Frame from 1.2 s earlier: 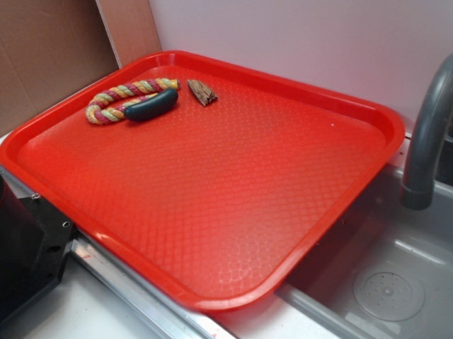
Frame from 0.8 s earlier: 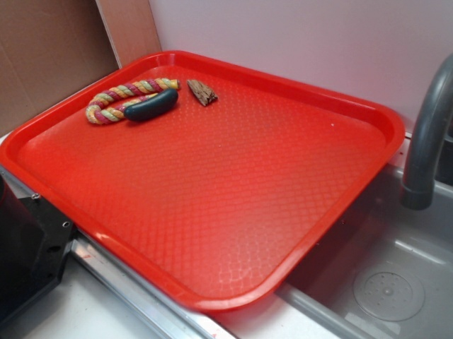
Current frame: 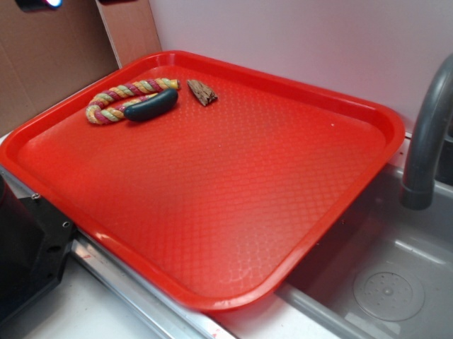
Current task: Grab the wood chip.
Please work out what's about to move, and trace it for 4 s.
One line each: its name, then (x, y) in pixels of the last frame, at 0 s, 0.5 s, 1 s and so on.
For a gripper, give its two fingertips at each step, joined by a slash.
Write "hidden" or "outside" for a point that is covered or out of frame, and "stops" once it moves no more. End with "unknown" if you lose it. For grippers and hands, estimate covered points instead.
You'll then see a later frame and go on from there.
brown wood chip: (202, 93) (202, 93) (202, 93) (202, 93) (206, 92) (210, 90) (206, 90) (197, 84) (187, 65)
robot's right gripper: (62, 12)/(124, 4) (138, 52)/(193, 34) (170, 79)/(218, 63) (189, 95)/(233, 79) (199, 102)/(243, 88) (204, 100)/(236, 88) (204, 102)/(229, 92) (191, 85)/(218, 78) (168, 62)/(200, 58)

